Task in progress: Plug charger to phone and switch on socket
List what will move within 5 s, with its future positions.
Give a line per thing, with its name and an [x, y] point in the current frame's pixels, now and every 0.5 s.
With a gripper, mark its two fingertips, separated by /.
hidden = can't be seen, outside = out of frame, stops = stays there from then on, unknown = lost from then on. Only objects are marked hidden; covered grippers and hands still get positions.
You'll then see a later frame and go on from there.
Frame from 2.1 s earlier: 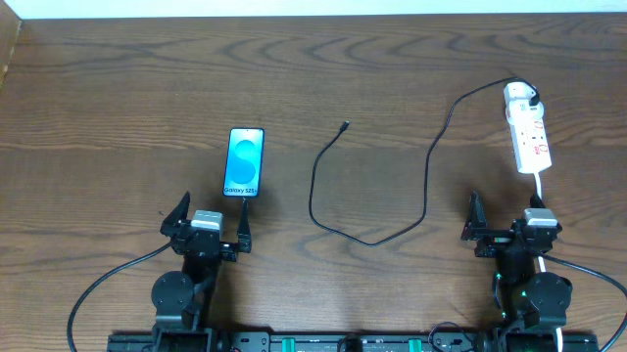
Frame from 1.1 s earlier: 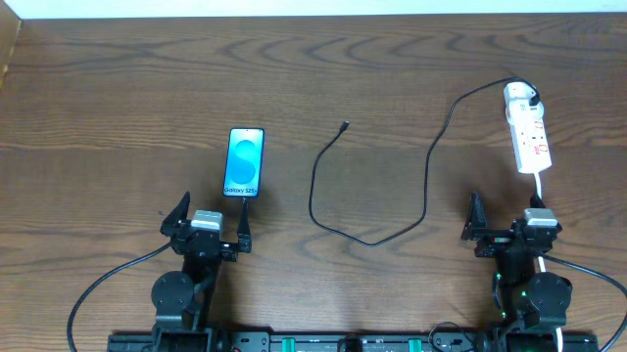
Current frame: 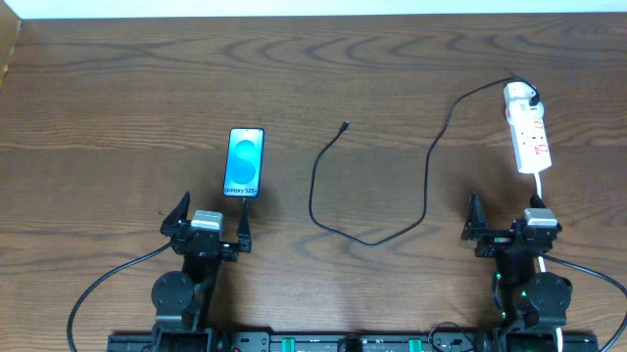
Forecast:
left gripper: [188, 192]/[245, 198] [186, 187]/[245, 193] [183, 182]/[245, 186] [181, 177]/[245, 179] [193, 161]/[254, 163] [207, 144]/[265, 146] [217, 134]/[272, 135] [216, 140]/[270, 141] [215, 146]/[268, 147] [215, 149]/[267, 149] [218, 152]/[270, 152]

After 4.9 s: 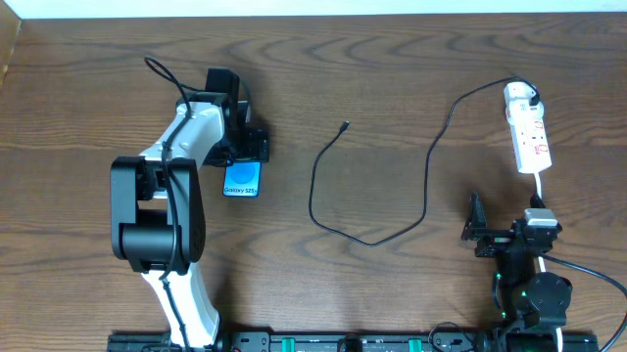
blue-screen smartphone: [244, 162] [248, 162] [249, 162] [250, 162] [248, 164] [249, 163] [269, 165] [296, 161] [320, 152] [335, 142] [337, 122]
left gripper: [215, 152]/[267, 152] [226, 154]/[276, 154] [229, 153]/[274, 154] [231, 153]/[272, 154] [229, 154]/[269, 154] [230, 153]/[270, 152] [251, 154]/[288, 153] [283, 155]/[310, 148] [313, 153]/[328, 136] [331, 149]/[339, 126] [332, 132]/[340, 107]

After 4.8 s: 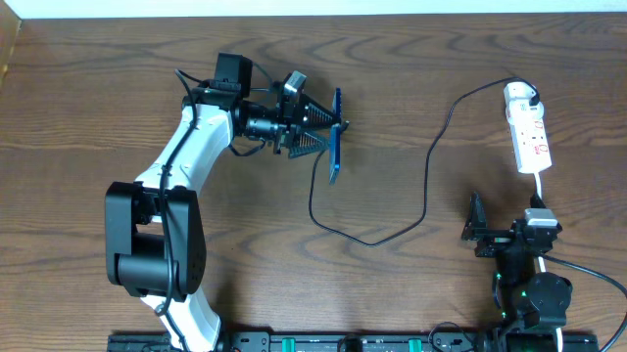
blue-screen smartphone: [336, 136] [338, 102] [321, 93] [289, 83] [289, 83] [289, 83] [289, 83] [289, 83] [296, 85] stops
left gripper: [331, 145]/[340, 121] [332, 113]/[339, 86] [315, 107]/[321, 76] [285, 98]/[288, 66] [285, 98]/[288, 66] [285, 98]/[288, 66] [286, 99]/[288, 65] [286, 100]/[287, 64] [293, 102]/[295, 64] [297, 104]/[297, 64] [299, 106]/[296, 63]
right gripper: [474, 193]/[535, 194] [474, 193]/[535, 194] [469, 193]/[527, 193] [456, 196]/[510, 192] [445, 162]/[462, 166] [437, 139]/[445, 141] [435, 136]/[442, 139] [433, 134]/[439, 137] [427, 135]/[434, 138] stops

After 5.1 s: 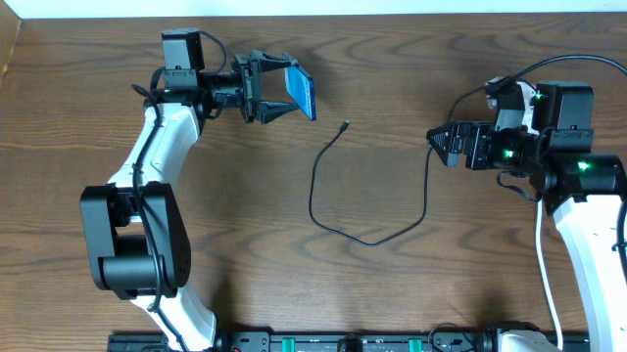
blue-screen smartphone: [300, 87] [301, 87] [300, 86] [309, 88] [326, 95] [336, 99] [337, 100] [337, 100] [337, 100] [343, 95] [351, 89]
left gripper: [300, 107]/[296, 63] [303, 108]/[296, 62] [303, 108]/[296, 62] [311, 110]/[304, 64] [326, 116]/[322, 70] [336, 119]/[334, 74] [336, 119]/[337, 74] stops
right gripper: [426, 135]/[433, 139] [426, 135]/[433, 139] [426, 135]/[433, 139] [426, 135]/[433, 139] [397, 128]/[405, 133] [365, 121]/[373, 126] [326, 113]/[335, 119] [326, 109]/[334, 115] [325, 105]/[333, 110] [336, 98]/[342, 104] [349, 91]/[354, 98]

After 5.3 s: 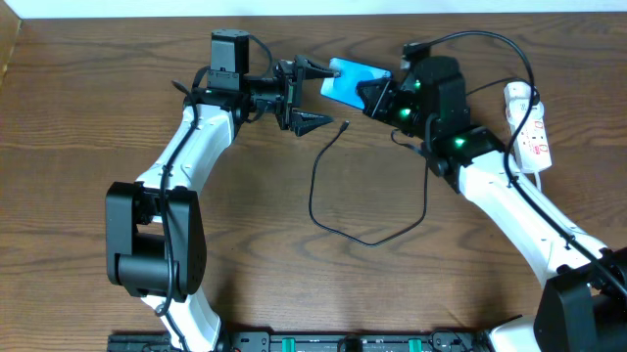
blue-screen smartphone: [356, 85] [360, 83] [348, 86] [351, 79] [354, 75] [356, 70] [354, 65] [348, 67] [339, 72] [326, 113] [340, 137]
left gripper: [333, 120]/[340, 73] [328, 111]/[337, 70] [319, 95]/[328, 61] [323, 78]/[331, 46] [335, 79]/[344, 48] [336, 73]/[344, 46] [337, 68]/[345, 51] [336, 67]/[343, 57] [333, 69]/[339, 64] [320, 106]/[324, 103] [335, 128]/[340, 125]
right gripper: [357, 87]/[361, 94] [363, 83]/[366, 89] [352, 86]/[356, 93] [354, 78]/[358, 85] [355, 74]/[359, 81] [353, 69]/[357, 76] [351, 66]/[356, 73] [351, 69]/[357, 79] [353, 75]/[361, 91] [365, 96]/[369, 109] [373, 128]/[376, 137]

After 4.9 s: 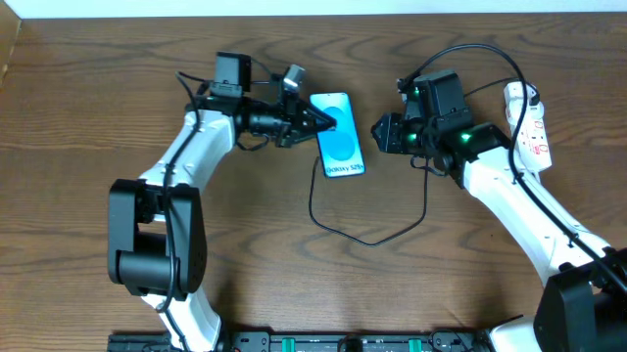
blue-screen smartphone: [337, 135] [352, 145] [344, 142] [340, 141] [337, 139] [289, 119] [265, 110] [265, 110] [265, 110] [269, 102] [275, 87]
left gripper: [332, 126]/[337, 123] [349, 137]/[354, 134] [343, 133]/[348, 130] [348, 134]/[353, 132] [349, 132]/[354, 130] [301, 112]/[306, 109] [275, 103]/[280, 100] [275, 103]/[280, 100] [275, 103]/[280, 100] [279, 93]/[284, 90] [286, 78]/[291, 74]
right gripper: [372, 128]/[376, 136] [373, 129]/[376, 141] [366, 127]/[369, 140] [361, 127]/[363, 139] [356, 129]/[359, 140] [340, 135]/[346, 143] [333, 130]/[347, 135] [330, 129]/[343, 133] [327, 132]/[335, 135] [333, 128]/[337, 132] [343, 121]/[346, 124]

